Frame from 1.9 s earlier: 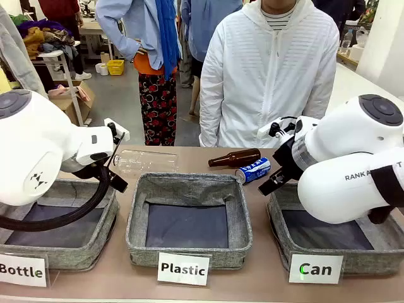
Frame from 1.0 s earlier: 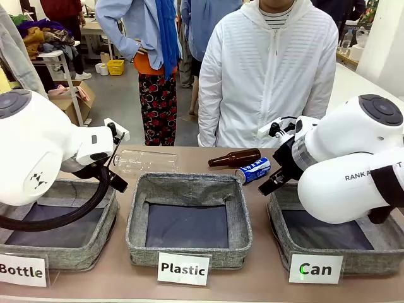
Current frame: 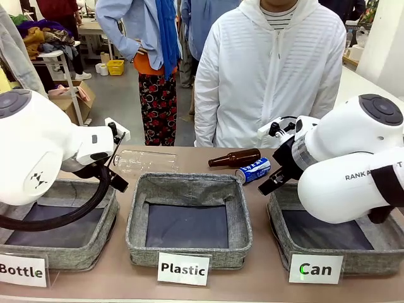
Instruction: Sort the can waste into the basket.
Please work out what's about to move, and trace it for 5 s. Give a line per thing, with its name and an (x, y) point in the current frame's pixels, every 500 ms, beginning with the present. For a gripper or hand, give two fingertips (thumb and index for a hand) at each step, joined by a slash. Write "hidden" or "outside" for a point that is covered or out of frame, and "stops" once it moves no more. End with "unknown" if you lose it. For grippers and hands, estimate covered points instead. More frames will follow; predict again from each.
small plastic bottle with blue cap: hidden hidden (335, 164) (335, 164) (336, 164) (336, 165) (341, 117) (292, 89) (264, 91) (246, 128) (227, 173)
hand on the left: outside outside outside outside outside (220, 148)/(215, 155) (236, 109)/(240, 119) (265, 79)/(267, 92) (265, 81)/(263, 96) (256, 110)/(247, 127) (247, 144)/(228, 162)
hand on the right: outside outside outside (315, 115)/(316, 121) (316, 137)/(327, 143) (316, 159)/(339, 164) (319, 117)/(338, 112) (293, 78)/(295, 95) (270, 76)/(269, 87) outside outside
robot's left gripper: (124, 190)/(102, 175) (141, 171)/(118, 159) (27, 148)/(31, 149) outside outside outside stops
robot's right gripper: (281, 174)/(260, 189) (291, 167)/(266, 174) (365, 153)/(359, 136) outside outside outside (390, 150)/(366, 132) (361, 153)/(331, 145) outside outside outside

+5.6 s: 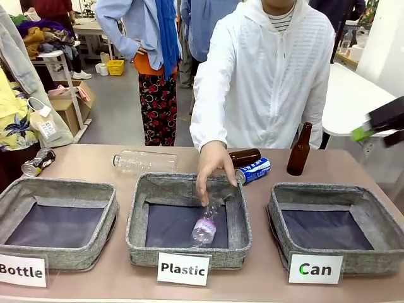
small plastic bottle with blue cap: (205, 227) (195, 225) (193, 224) (198, 226) (201, 229) stops
brown glass bottle: (300, 150) (300, 150) (300, 150) (300, 150) (300, 150) (300, 150) (300, 150) (300, 150) (300, 149) (301, 145) (275, 77)
hand on the left: (235, 185)/(206, 205) (238, 118)/(236, 126) outside outside outside outside (257, 88)/(258, 96) (285, 97)/(287, 106) (308, 120)/(316, 130) (302, 136)/(311, 144) (274, 62)/(285, 74)
robot's right gripper: (382, 144)/(352, 137) (344, 155)/(313, 155) (337, 152)/(309, 154) (302, 151)/(281, 161) (288, 152)/(290, 173) (288, 162)/(312, 180) (270, 147)/(288, 166) (343, 150)/(378, 176) outside outside outside

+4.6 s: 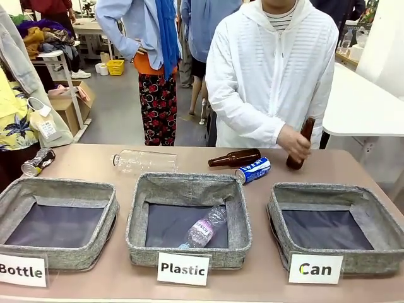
brown glass bottle: (301, 144) (268, 60) (106, 136) (95, 184) (83, 223) (71, 222) (72, 222) (81, 223) stops
blue drink can: (253, 170) (253, 170) (253, 170) (253, 170) (253, 170) (253, 170) (253, 170) (253, 170) (253, 171) (254, 169) (259, 163)
hand on the left: (301, 139)/(310, 146) (267, 43)/(279, 56) (118, 144)/(88, 140) (105, 176)/(77, 176) (101, 188)/(76, 191) (135, 119)/(117, 127) (195, 91)/(190, 99) outside outside outside outside
robot's right gripper: outside outside outside (349, 134)/(361, 154) (302, 138)/(315, 159) (279, 140)/(291, 161) (265, 143)/(277, 163) (255, 152)/(265, 170) (251, 158)/(260, 175) (247, 165)/(257, 181) (251, 176)/(253, 180)

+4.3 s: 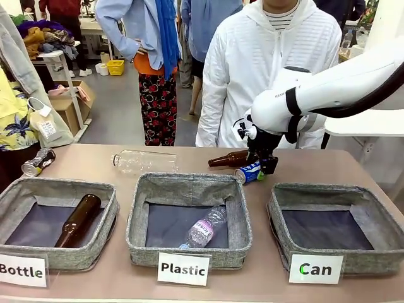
brown glass bottle: (235, 158) (235, 158) (235, 158) (235, 158) (235, 158) (235, 158) (241, 144) (183, 88) (111, 161) (61, 211) (47, 222)
blue drink can: (252, 171) (257, 165) (262, 160) (281, 148) (365, 152) (401, 165) (388, 163) (331, 220) stops
hand on the left: outside outside outside (248, 88)/(248, 95) (252, 134)/(247, 142) (246, 155)/(248, 165) (250, 139)/(254, 149) (187, 74)/(183, 97) (124, 153)/(106, 157) (90, 191)/(64, 188) (125, 141)/(106, 144)
robot's right gripper: (249, 161)/(258, 178) (249, 172)/(254, 182) (249, 171)/(254, 180) (274, 147)/(280, 155) (376, 155)/(387, 165) outside (389, 162)/(397, 180) (387, 158)/(395, 178) (365, 151)/(375, 159) (368, 173)/(398, 163) (384, 194)/outside

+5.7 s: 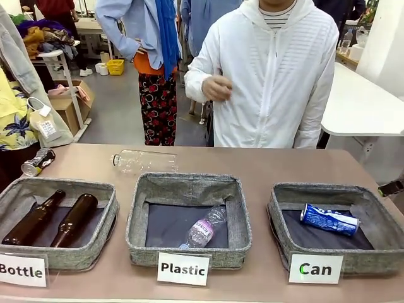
brown glass bottle: (74, 222) (84, 223) (81, 223) (79, 223) (79, 223) stops
large clear plastic bottle: (145, 162) (145, 162) (145, 162) (145, 162) (145, 162) (145, 163) (145, 163) (148, 151) (151, 136) (169, 162) (171, 192)
hand on the left: (231, 86)/(230, 95) (217, 148)/(211, 155) outside outside outside outside (160, 156)/(155, 169) (165, 142)/(163, 156) (171, 124)/(172, 140) (192, 150)/(196, 168) (192, 174)/(196, 194)
robot's left gripper: outside outside outside outside (36, 146)/(9, 162) (27, 127)/outside (31, 124)/outside (50, 141)/(18, 145) (54, 151)/(24, 152) (55, 154)/(26, 154) (57, 162)/(29, 161)

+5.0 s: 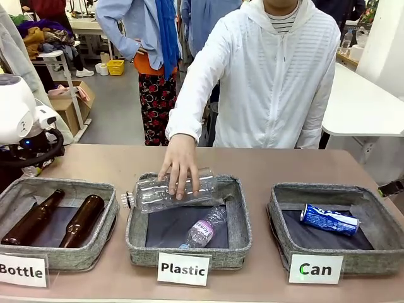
small plastic bottle with blue cap: (204, 229) (200, 236) (194, 238) stops
large clear plastic bottle: (171, 192) (172, 198) (172, 207) stops
crushed black can: (39, 162) (39, 162) (41, 158) (35, 135) (44, 144) (23, 175) (70, 176) (187, 179) (304, 181) (328, 193) (329, 207)
hand on the left: (192, 174)/(196, 194) (192, 170)/(194, 189) (201, 155)/(203, 169) (227, 111)/(223, 119) (231, 127)/(229, 132) (225, 146)/(221, 151) outside outside outside outside outside
robot's left gripper: (57, 162)/(29, 161) (55, 163)/(35, 163) (51, 162)/(41, 162) (51, 134)/(40, 135) (67, 138)/(61, 136) (24, 185)/(27, 178) (45, 178)/(47, 172) (180, 159)/(183, 145) (327, 188)/(326, 173) (341, 201)/(339, 189) (345, 202)/(340, 170)
robot's right gripper: (381, 193)/outside (381, 193)/outside (381, 193)/outside (381, 193)/outside (382, 193)/outside (381, 193)/outside (388, 196)/outside outside outside outside outside

